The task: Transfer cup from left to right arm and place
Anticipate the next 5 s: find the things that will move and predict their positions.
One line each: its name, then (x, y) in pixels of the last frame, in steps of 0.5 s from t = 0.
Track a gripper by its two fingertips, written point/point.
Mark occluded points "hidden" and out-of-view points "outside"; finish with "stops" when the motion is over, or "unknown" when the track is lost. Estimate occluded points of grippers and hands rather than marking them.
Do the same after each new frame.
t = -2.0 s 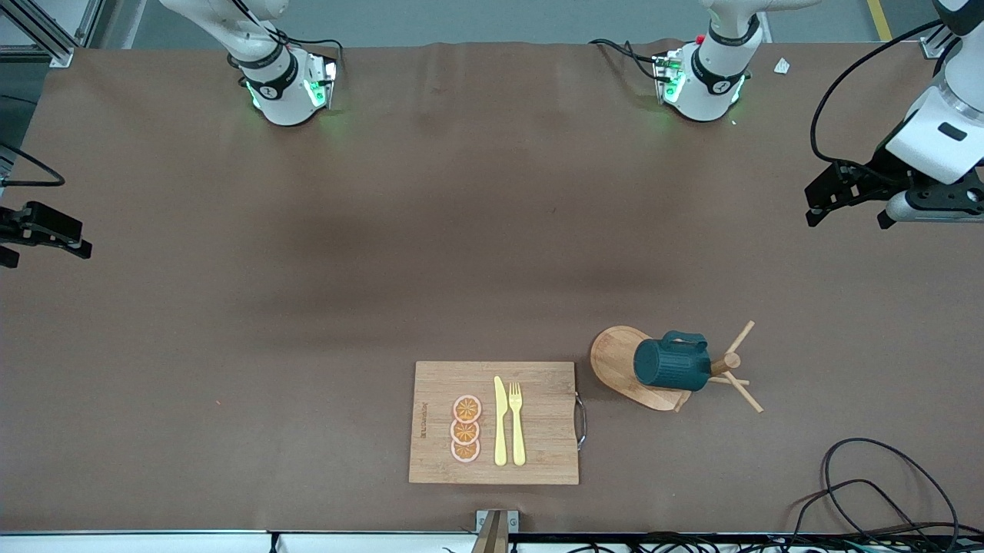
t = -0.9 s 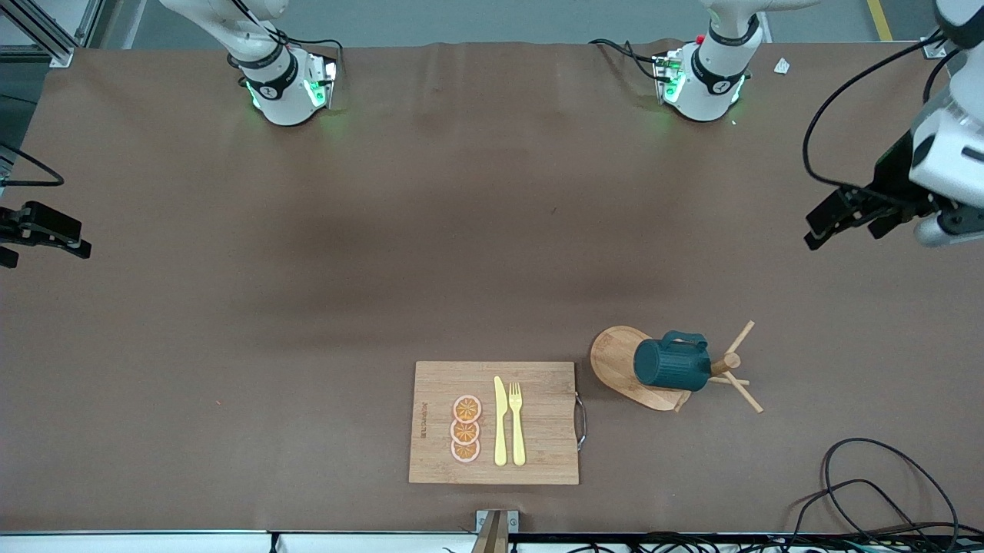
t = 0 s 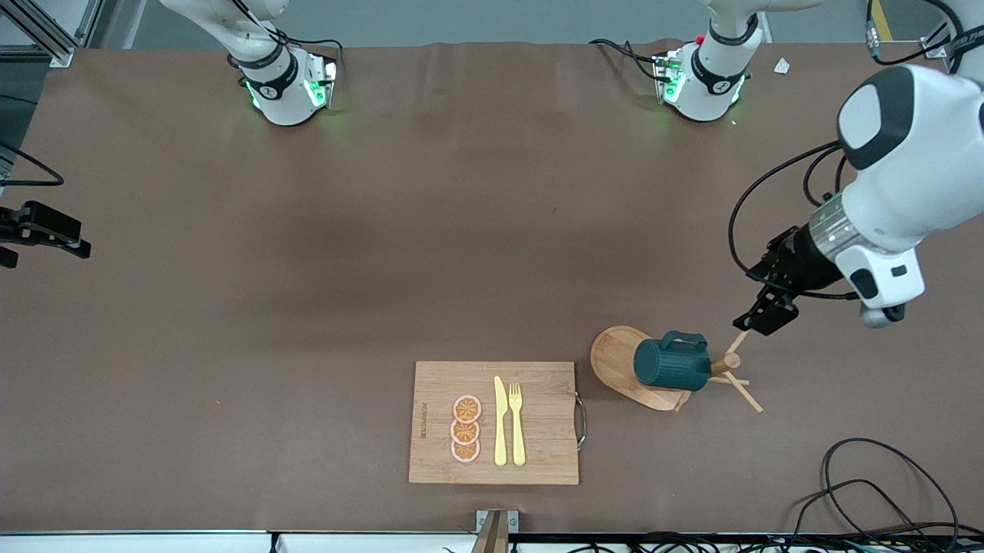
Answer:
dark teal cup: (672, 361) (672, 361) (672, 361) (672, 361) (671, 362) (669, 364) (659, 367) (625, 357) (573, 328) (508, 291) (470, 278)
robot's left gripper: (739, 326)/(750, 280) (705, 359)/(709, 312) (683, 376)/(682, 329) (673, 384)/(672, 337) (664, 388)/(663, 343) (662, 390)/(661, 346) (652, 391)/(652, 349) (619, 379)/(622, 338) (557, 341)/(572, 304) (477, 291)/(510, 270) (444, 276)/(484, 269)

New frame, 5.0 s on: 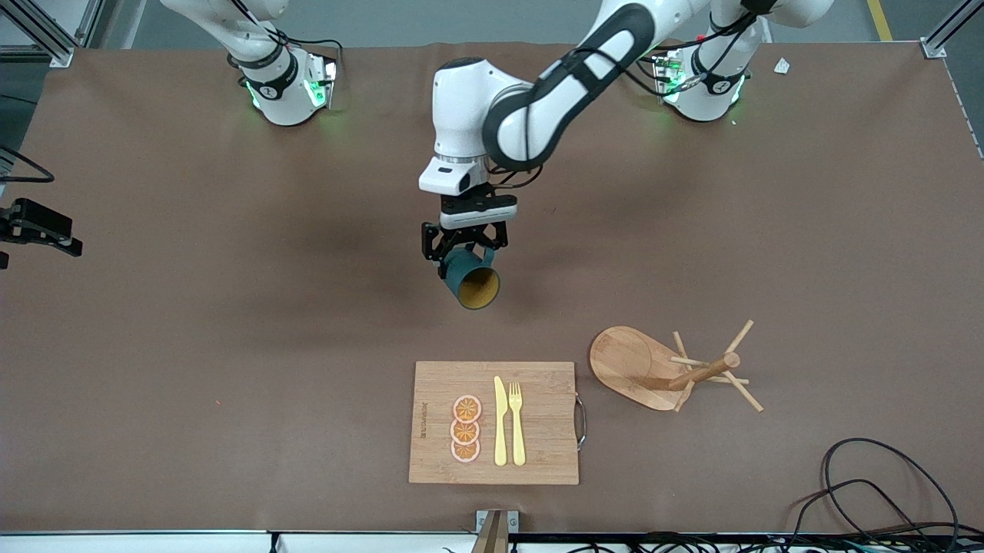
dark teal cup: (470, 278) (462, 278) (454, 278) (446, 277) stops
robot's left gripper: (444, 276)/(484, 269) (436, 280)/(475, 278) (434, 281)/(470, 281) (432, 279)/(466, 279) (423, 267)/(462, 264) (414, 250)/(456, 243) (420, 250)/(470, 242) (478, 272)/(534, 268) (554, 292)/(615, 298) (661, 280)/(725, 290) (758, 244)/(826, 249)
robot's right gripper: (9, 262)/(78, 250) (3, 261)/(72, 250) outside/(69, 250) (4, 261)/(72, 250) (54, 263)/(116, 255) (130, 278)/(186, 274) (170, 282)/(225, 282) (260, 294)/(311, 298) (352, 288)/(397, 294) (393, 268)/(436, 270) (397, 271)/(438, 273)

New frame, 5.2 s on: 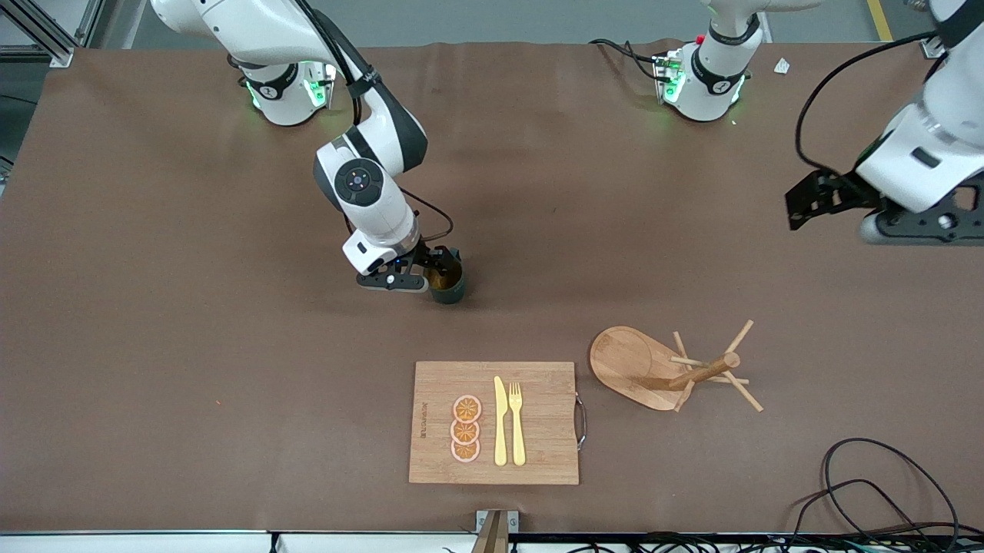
dark teal cup: (446, 278) (446, 278) (440, 278) (435, 277) (426, 277) (368, 284) (316, 286) (285, 290) (251, 282) (236, 281) (229, 282)
robot's left gripper: (794, 224)/(863, 226) (813, 192)/(881, 192) (823, 176)/(891, 175) (829, 179)/(897, 178) (825, 183)/(891, 182) (827, 186)/(893, 185) stops
robot's right gripper: (400, 269)/(441, 272) (410, 266)/(443, 269) (421, 268)/(434, 270) (428, 273)/(429, 273) (407, 275)/(409, 275) (340, 290)/(342, 289) (294, 296)/(296, 295) (264, 300)/(266, 299) (224, 293)/(225, 291) (214, 289)/(215, 288) (205, 294)/(207, 292)

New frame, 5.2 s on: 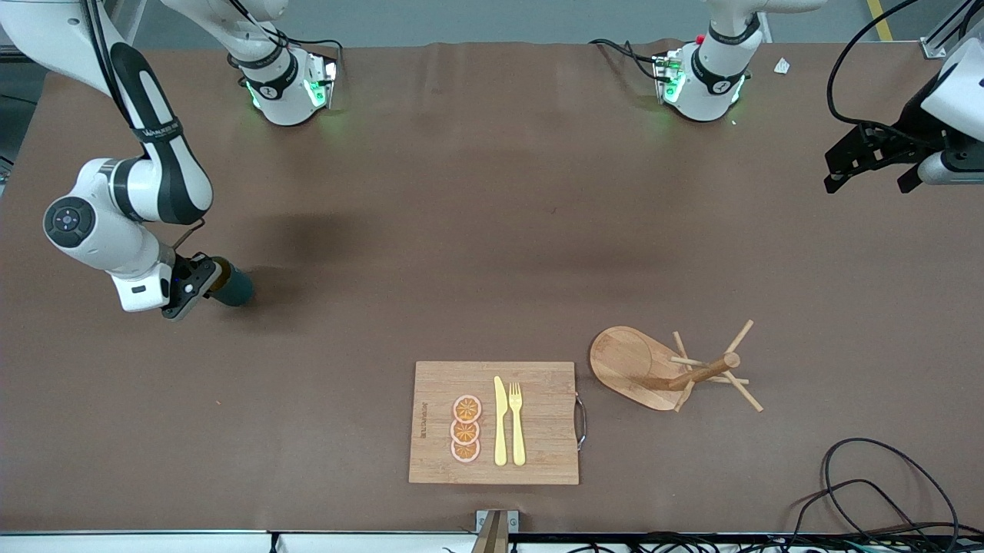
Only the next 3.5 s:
robot's right gripper: (204, 294)/(205, 293) (206, 296)/(208, 294) (199, 302)/(211, 288) (180, 312)/(209, 278) (128, 303)/(166, 268) (68, 268)/(122, 246) (52, 199)/(113, 199) (55, 193)/(116, 193)

